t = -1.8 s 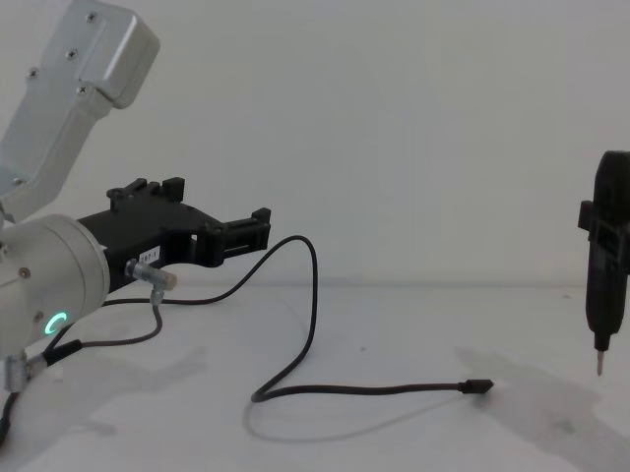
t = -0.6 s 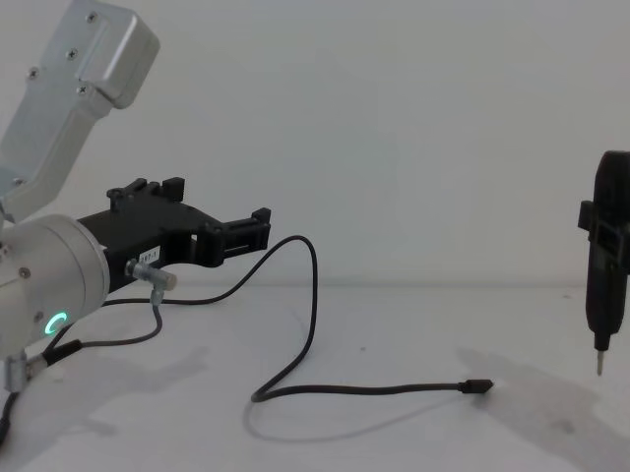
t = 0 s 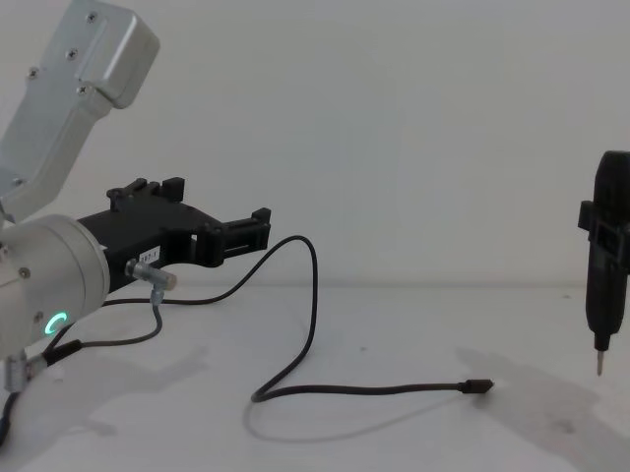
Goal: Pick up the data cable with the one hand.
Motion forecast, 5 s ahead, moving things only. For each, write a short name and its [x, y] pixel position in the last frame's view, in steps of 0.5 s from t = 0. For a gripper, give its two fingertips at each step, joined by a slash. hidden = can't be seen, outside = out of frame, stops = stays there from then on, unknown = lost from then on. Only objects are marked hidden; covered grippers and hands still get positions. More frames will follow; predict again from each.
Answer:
left gripper: [264, 214]/[176, 185] [273, 219]/[188, 182] [290, 230]/[219, 173] [304, 253]/[251, 177] [307, 266]/[263, 182] [307, 274]/[267, 186] [301, 290]/[269, 195] [298, 323]/[279, 221] [309, 361]/[294, 256] [329, 400]/[311, 295] [347, 418]/[325, 315]

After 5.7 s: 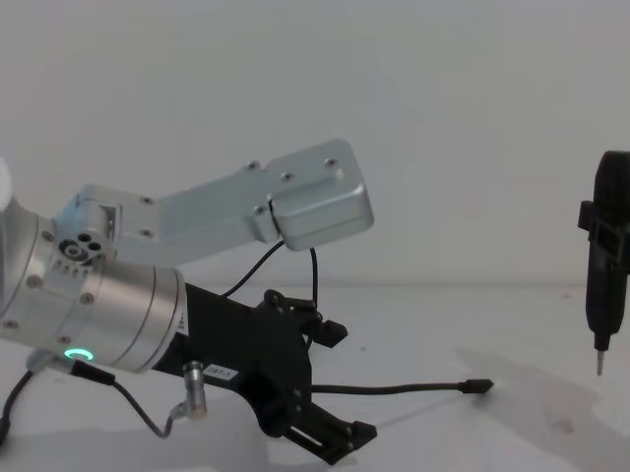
black data cable: [280, 348] [280, 347] [280, 345] [280, 344] [280, 342] [281, 339] [280, 326] [277, 310] [272, 290] [267, 275] [264, 273]
black electric screwdriver: [608, 251] [608, 251] [608, 251] [609, 247] [609, 243] [609, 214] [609, 164] [608, 123] [598, 103] [586, 87] [577, 91]
left gripper: [373, 435]/[344, 335] [369, 414]/[350, 351] [365, 393]/[357, 367] [363, 383]/[358, 368] [362, 376]/[358, 366] [367, 359]/[364, 351] [364, 320]/[363, 311] [354, 277]/[354, 267] [326, 221]/[327, 209] [302, 180]/[303, 168] [292, 168]/[292, 155]
right gripper: [584, 216]/[598, 212] [584, 216]/[598, 212] [584, 216]/[598, 212] [584, 213]/[599, 209] [584, 208]/[599, 204] [586, 178]/[601, 176] [592, 120]/[606, 121] [598, 68]/[612, 71] [592, 43]/[606, 48] [583, 24]/[597, 30] [574, 24]/[588, 30]

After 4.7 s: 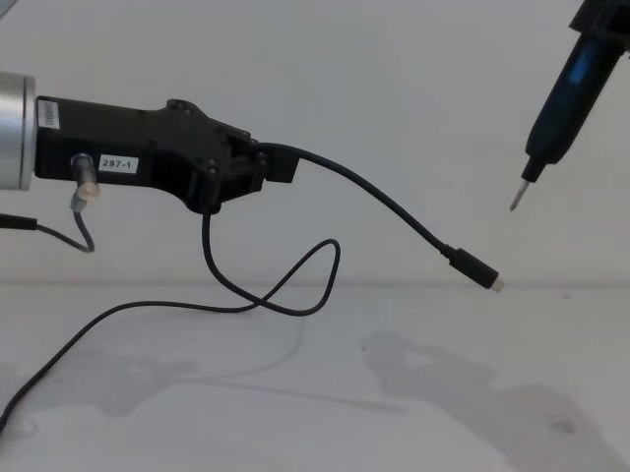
black electric screwdriver: [581, 80] [574, 99] [575, 117] [576, 135] [572, 151] [569, 157] [566, 160] [562, 162] [561, 166] [557, 167] [555, 167]
left gripper: [294, 169]/[295, 156] [290, 167]/[290, 154] [292, 169]/[292, 157] [293, 172]/[293, 160] [297, 162]/[297, 150] [296, 154]/[296, 143] [297, 155]/[297, 144] [298, 159]/[298, 147] stops
right gripper: [579, 16]/[593, 23] [571, 29]/[585, 35] [567, 53]/[581, 58] [564, 77]/[578, 80] [558, 94]/[572, 97] [556, 102]/[569, 105] [552, 105]/[566, 108] [548, 108]/[562, 111] [547, 111]/[561, 114] [544, 112]/[557, 114] [542, 112]/[556, 115]

